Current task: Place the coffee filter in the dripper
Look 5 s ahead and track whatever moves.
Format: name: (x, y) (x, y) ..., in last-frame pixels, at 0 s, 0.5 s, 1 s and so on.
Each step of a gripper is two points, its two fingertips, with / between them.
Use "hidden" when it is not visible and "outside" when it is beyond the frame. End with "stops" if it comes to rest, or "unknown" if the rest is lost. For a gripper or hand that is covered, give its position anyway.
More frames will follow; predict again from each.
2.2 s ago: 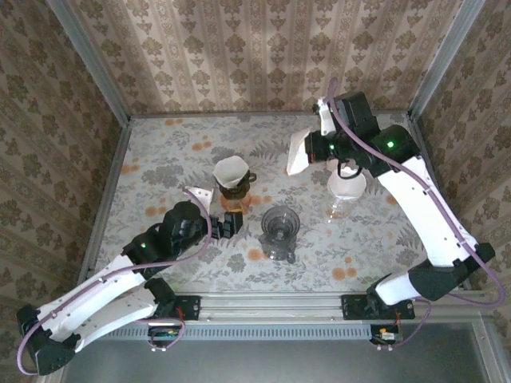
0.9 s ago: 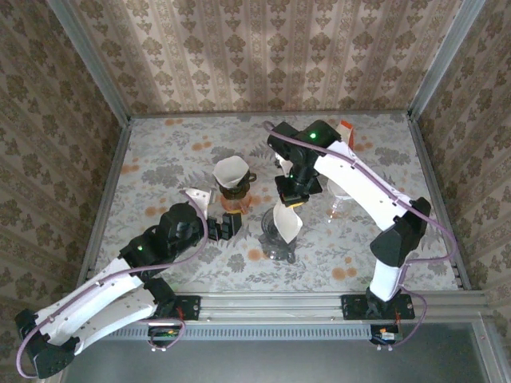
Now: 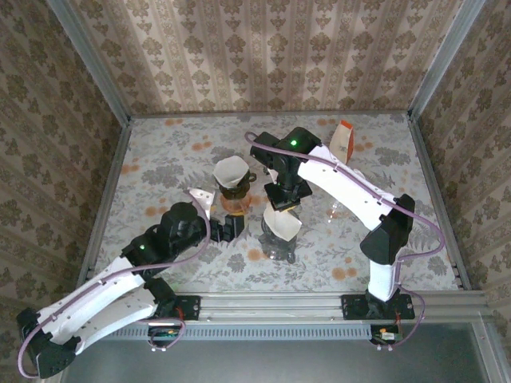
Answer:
robot's left gripper: (216, 205)/(242, 214) (236, 204)/(257, 218) (250, 206)/(269, 221) (253, 209)/(268, 220) (254, 210)/(268, 220) (253, 208)/(269, 218) (246, 204)/(265, 214) (246, 204)/(265, 214) (245, 203)/(265, 213) (249, 207)/(267, 216) (253, 211)/(266, 218)
robot's right gripper: (285, 208)/(286, 208) (284, 206)/(284, 206) (283, 207)/(284, 206) (281, 207)/(287, 205) (283, 213)/(297, 208) (281, 211)/(294, 206) (283, 210)/(296, 205) (288, 212)/(288, 212) (288, 212)/(288, 211) (293, 213)/(293, 212) (293, 217)/(294, 216)

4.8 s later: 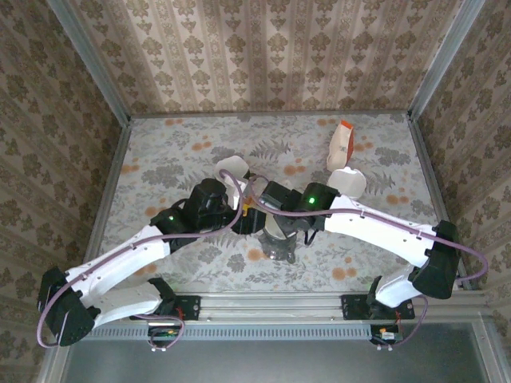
robot's left gripper: (252, 209)/(266, 217) (255, 214)/(266, 220) (255, 218)/(264, 222) stops
robot's right gripper: (293, 216)/(294, 216) (293, 217)/(293, 217) (291, 218)/(296, 215) (283, 219)/(304, 210) (279, 224)/(300, 215) (281, 230)/(301, 221) (280, 230)/(300, 221) (280, 230)/(300, 221) (284, 217)/(305, 209) (295, 214)/(310, 208) (291, 210)/(313, 202)

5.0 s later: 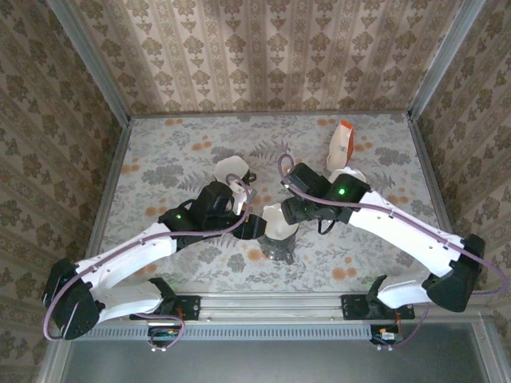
robot's left gripper: (253, 219)/(266, 225) (251, 218)/(268, 225) (248, 215)/(268, 224) (225, 194)/(250, 203) (194, 181)/(225, 185) (183, 178)/(209, 174) (196, 183)/(210, 178) (205, 175)/(213, 172) (210, 178)/(215, 175) (210, 180)/(217, 176) (215, 181)/(222, 178)
robot's right gripper: (291, 210)/(313, 202) (292, 204)/(316, 196) (292, 202)/(317, 195) (297, 196)/(325, 190) (300, 186)/(333, 182) (301, 185)/(333, 182) (253, 177)/(278, 170) (243, 174)/(263, 169) stops

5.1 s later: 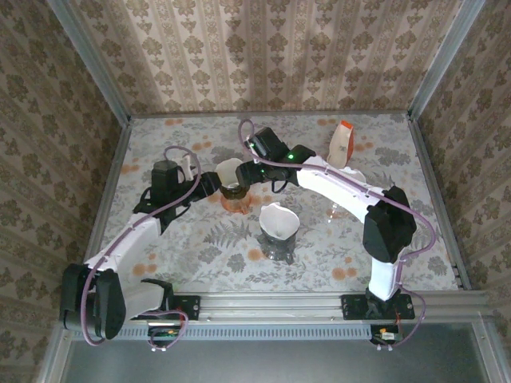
robot's left gripper: (215, 181)/(221, 178) (216, 182)/(222, 179) (216, 182)/(222, 179) (217, 182)/(223, 179) (217, 183)/(223, 180) (217, 183)/(223, 180) (217, 182)/(223, 180) (217, 182)/(224, 179) (215, 183)/(225, 178) (210, 177)/(225, 170) (173, 166)/(196, 156)
robot's right gripper: (242, 176)/(261, 170) (233, 175)/(256, 168) (233, 179)/(255, 171) (235, 182)/(256, 174) (235, 183)/(256, 175) (235, 183)/(257, 175) (235, 173)/(259, 165) (247, 161)/(274, 153) (260, 160)/(287, 152) (267, 156)/(297, 149) (331, 146)/(366, 151)

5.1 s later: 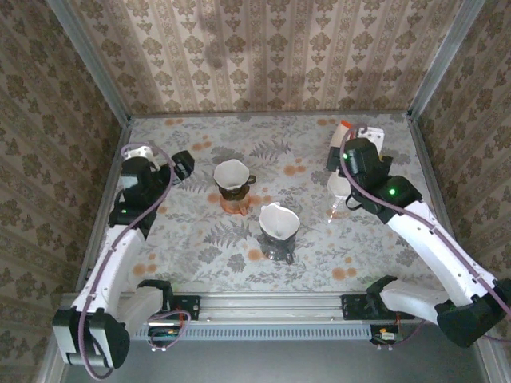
robot's left gripper: (163, 166)/(186, 155) (140, 180)/(167, 172) (147, 186)/(174, 183) (148, 183)/(175, 180) stops
robot's right gripper: (340, 150)/(375, 157) (367, 153)/(399, 167) (370, 152)/(402, 167) (378, 156)/(410, 172) (380, 176)/(409, 188) (362, 175)/(390, 182) (353, 169)/(381, 173) (350, 167)/(378, 171) (347, 176)/(374, 179) stops

